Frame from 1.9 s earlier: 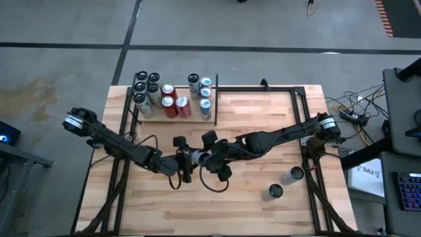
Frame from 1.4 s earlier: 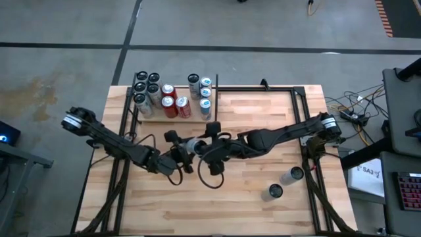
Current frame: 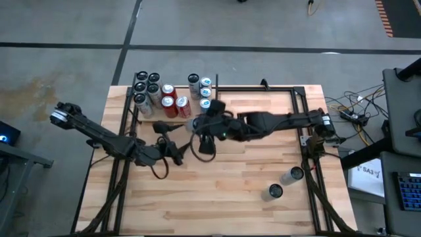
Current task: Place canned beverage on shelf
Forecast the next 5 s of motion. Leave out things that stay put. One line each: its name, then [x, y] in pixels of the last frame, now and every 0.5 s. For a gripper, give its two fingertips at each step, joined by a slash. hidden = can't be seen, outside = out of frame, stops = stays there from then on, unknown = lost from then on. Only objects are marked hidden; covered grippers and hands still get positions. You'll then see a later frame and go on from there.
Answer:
tall silver can with black top: [195, 125] [192, 116] [189, 107] [191, 100] [193, 97] [193, 98] [193, 100] stops
robot's left gripper: [185, 125]/[192, 141] [167, 117]/[174, 136] [161, 112]/[169, 131] [159, 109]/[168, 127] [159, 109]/[169, 127] [160, 110]/[169, 127] [160, 110]/[169, 128] [160, 110]/[169, 128] [164, 114]/[172, 132] [180, 132]/[184, 150] [185, 136]/[189, 154]
robot's right gripper: [193, 130]/[197, 117] [190, 119]/[193, 107] [188, 104]/[193, 93] [189, 90]/[195, 80] [191, 90]/[197, 80] [192, 93]/[197, 84] [190, 98]/[195, 88] [190, 98]/[195, 89] stops

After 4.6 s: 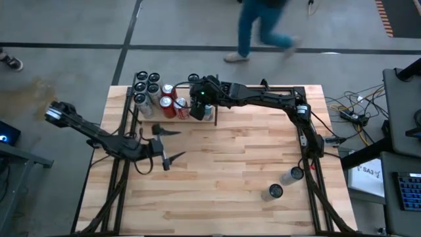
blue towels: hidden [140, 5] [60, 21] [13, 73] hidden [20, 115] [23, 121] [33, 124] stops
robot's left gripper: [181, 133]/[185, 151] [185, 136]/[189, 154] [181, 132]/[187, 150] [181, 134]/[186, 152] [181, 134]/[186, 152] [181, 134]/[186, 152] [175, 125]/[183, 143] [168, 110]/[178, 127] [177, 119]/[181, 128] [182, 130]/[182, 130] [184, 131]/[184, 131]
robot's right gripper: [192, 101]/[197, 91] [193, 101]/[197, 92] [192, 104]/[197, 95] [192, 107]/[196, 97] [190, 107]/[196, 95] [188, 102]/[194, 90] [190, 98]/[194, 86] [198, 97]/[199, 94] [200, 101]/[200, 101] stops

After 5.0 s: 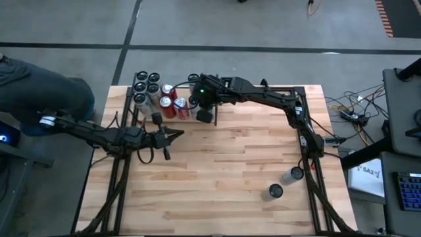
tall silver can with black top: [195, 107] [195, 107] [195, 106] [195, 106] [195, 104] [195, 102] [194, 99] stops
blue towels: [34, 124] [34, 122] [30, 115] [25, 106] [27, 105] stops
robot's left gripper: [184, 131]/[184, 131] [184, 131]/[184, 131] [184, 131]/[184, 131] [177, 120]/[177, 120] stops

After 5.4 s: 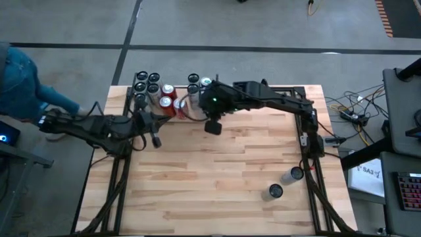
tall silver can with black top: [272, 193] [272, 193] [272, 193] hidden hidden hidden hidden hidden hidden hidden [248, 178]
robot's left gripper: [171, 116]/[171, 116] [167, 113]/[167, 113] [163, 104]/[163, 104] [172, 123]/[172, 123] [179, 141]/[179, 141] [181, 140]/[181, 140] [181, 140]/[181, 140] [182, 140]/[182, 140] [182, 141]/[182, 141] [182, 141]/[182, 141] [186, 148]/[186, 148]
robot's right gripper: [203, 112]/[203, 112] [221, 131]/[221, 131] [231, 148]/[231, 147] [242, 165]/[242, 165] [266, 182]/[266, 182] [275, 186]/[277, 185] [270, 193]/[284, 184] [269, 196]/[283, 185] [264, 197]/[274, 190] [262, 191]/[270, 185] [243, 180]/[251, 174]

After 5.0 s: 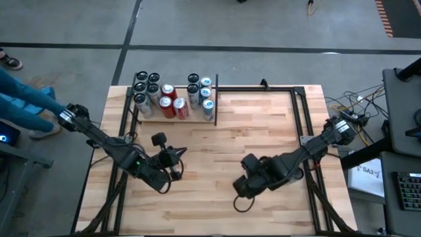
tall silver can with black top: [248, 178] [227, 166] [209, 157] [207, 157] [205, 151] [182, 136] [182, 136] [182, 136] [182, 136] [190, 130] [197, 130]
robot's left gripper: [186, 148]/[186, 148] [199, 160]/[201, 169] [204, 153]/[208, 168] [203, 148]/[209, 161] [199, 144]/[205, 154] [180, 132]/[187, 141] [179, 132]/[184, 143] [179, 131]/[185, 141] [182, 132]/[188, 142] [177, 127]/[188, 141] [181, 127]/[191, 143]
robot's right gripper: [243, 180]/[251, 174] [217, 166]/[224, 159] [209, 157]/[216, 149] [205, 158]/[211, 150] [202, 152]/[212, 140] [209, 130]/[219, 115] [187, 142]/[193, 125] [176, 144]/[183, 126] [175, 138]/[180, 126] [178, 132]/[183, 121] [200, 127]/[205, 117]

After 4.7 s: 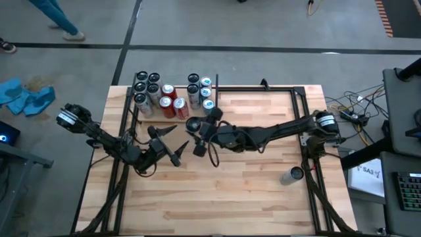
tall silver can with black top: [195, 126] [198, 132] [201, 138] [202, 140] [201, 141] [188, 131] [164, 121] [156, 119] [155, 120] [164, 139] [184, 167]
robot's left gripper: [177, 126]/[188, 141] [183, 127]/[193, 143] [193, 127]/[204, 142] [198, 129]/[209, 146] [200, 131]/[207, 143] [189, 124]/[198, 132] [157, 111]/[168, 117] [151, 112]/[161, 118] [147, 110]/[157, 115] [158, 130]/[165, 141] [181, 160]/[184, 174]
robot's right gripper: [186, 129]/[192, 118] [201, 128]/[206, 118] [200, 137]/[204, 126] [199, 145]/[202, 134] [198, 145]/[201, 133] [198, 146]/[202, 132] [198, 145]/[203, 131] [198, 143]/[203, 129] [198, 141]/[203, 128] [198, 138]/[203, 125] [207, 139]/[210, 126]

